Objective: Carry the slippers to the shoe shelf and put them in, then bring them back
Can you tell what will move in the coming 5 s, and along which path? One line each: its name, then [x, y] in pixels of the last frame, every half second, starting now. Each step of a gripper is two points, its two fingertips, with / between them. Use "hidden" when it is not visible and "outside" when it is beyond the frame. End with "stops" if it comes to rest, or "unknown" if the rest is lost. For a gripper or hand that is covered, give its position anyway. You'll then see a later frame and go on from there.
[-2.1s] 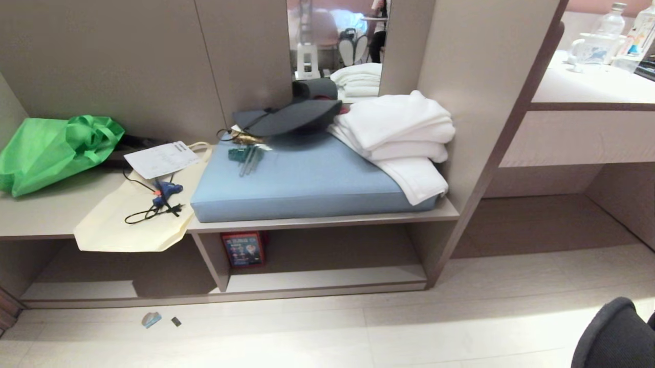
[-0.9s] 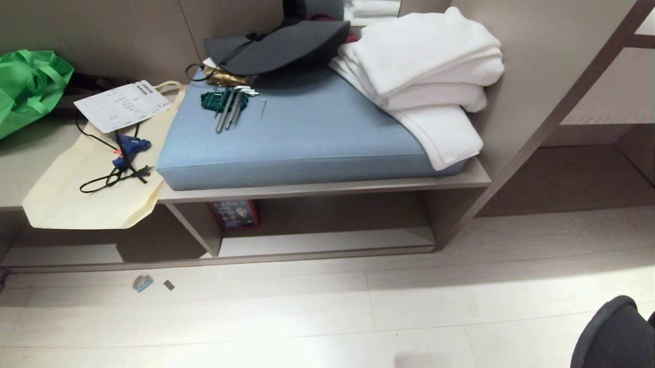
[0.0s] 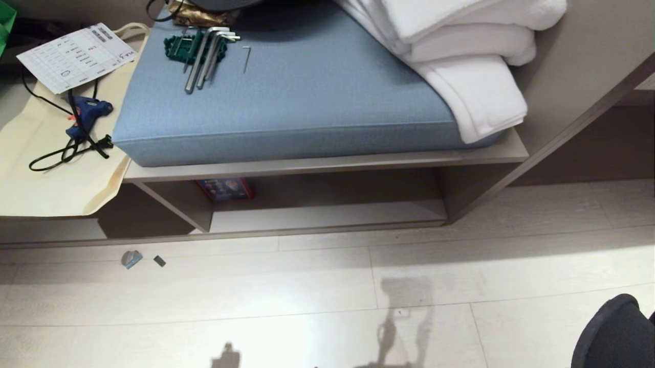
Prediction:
dark left-foot slipper: [620, 342] [620, 342] [620, 342] [620, 342] [620, 342] [620, 342] [621, 330] [622, 300] [588, 196] [551, 171] [513, 146]
dark right-foot slipper: hidden hidden hidden hidden hidden hidden hidden [653, 276] [643, 196] [608, 171] [573, 146]
robot's right gripper: outside outside outside outside outside outside outside outside [620, 187]/[622, 187] [546, 143]/[547, 142] [534, 136]/[536, 136]

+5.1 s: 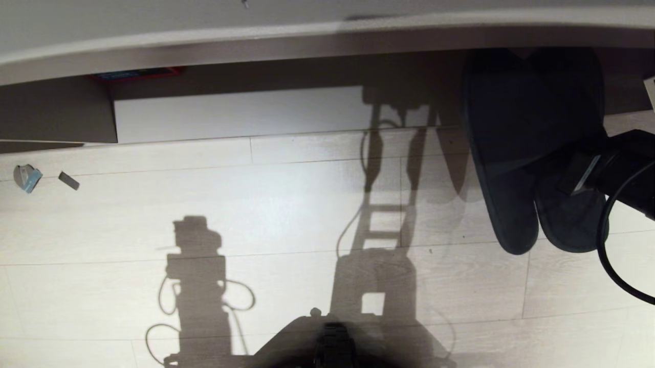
dark left-foot slipper: [508, 143] [493, 117] [479, 88] [466, 65] [459, 61] [453, 57] [452, 56] [452, 56] [452, 56] [448, 57] [437, 58]
dark right-foot slipper: [568, 143] [554, 120] [538, 92] [524, 70] [519, 66] [514, 62] [519, 63] [525, 65] [529, 65] [520, 64] [507, 65]
robot's right gripper: [533, 134]/[534, 133] [518, 116]/[520, 116] [512, 67]/[514, 67] [500, 24]/[502, 24] [489, 22]/[491, 22] [472, 26]/[496, 26] [465, 30]/[503, 30] [467, 44]/[511, 43] [474, 40]/[523, 39] [464, 26]/[514, 26] [447, 24]/[497, 25]

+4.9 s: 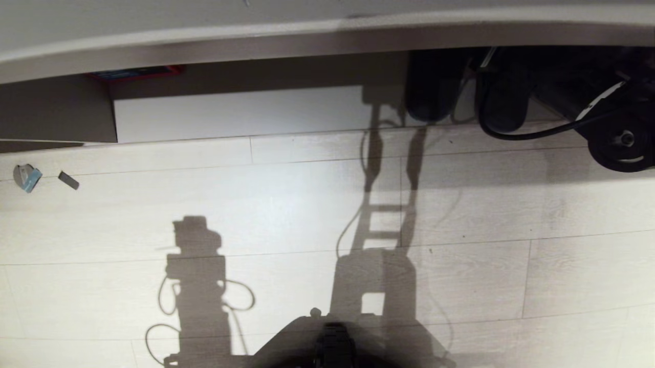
dark left-foot slipper: [437, 58] [437, 58] [437, 58] [437, 58] [437, 58] [437, 58] [437, 58] [437, 58] [434, 63] [422, 83] [411, 102]
dark right-foot slipper: [508, 64] [505, 65] [506, 65] [507, 65] [507, 65] [507, 65] [507, 65] [507, 65] [502, 70] [483, 89] [465, 107]
robot's right gripper: [448, 24]/[498, 25] [448, 39]/[498, 39] [460, 55]/[512, 52] [501, 117]/[551, 108] [628, 171]/[647, 163] outside outside outside outside stops

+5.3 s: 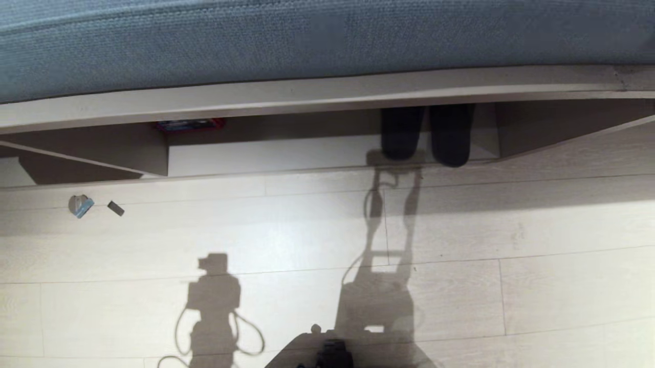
dark left-foot slipper: [403, 114] [393, 134] [385, 155] [380, 173] [375, 189] [371, 205] [368, 221] [367, 236] [365, 252] [364, 265] [364, 271]
dark right-foot slipper: [452, 120] [437, 140] [425, 159] [415, 176] [409, 192] [403, 207] [399, 223] [396, 237] [393, 253] [391, 266] [390, 272]

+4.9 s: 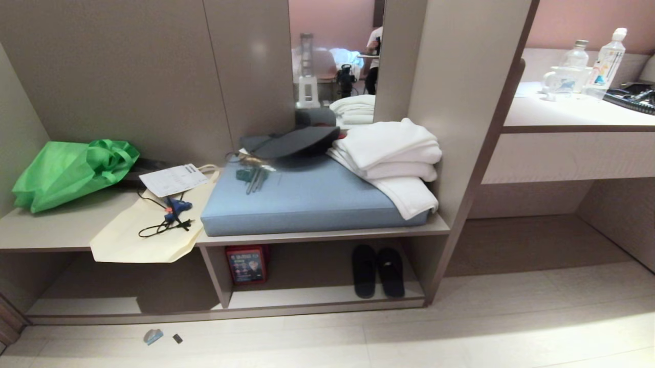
dark left-foot slipper: [364, 271] [364, 271] [365, 259] [366, 243] [368, 228] [370, 213] [373, 197] [377, 180] [382, 164] [389, 143] [398, 122]
dark right-foot slipper: [390, 272] [390, 272] [392, 260] [395, 244] [398, 228] [402, 214] [406, 198] [412, 183] [420, 167] [431, 148] [446, 128]

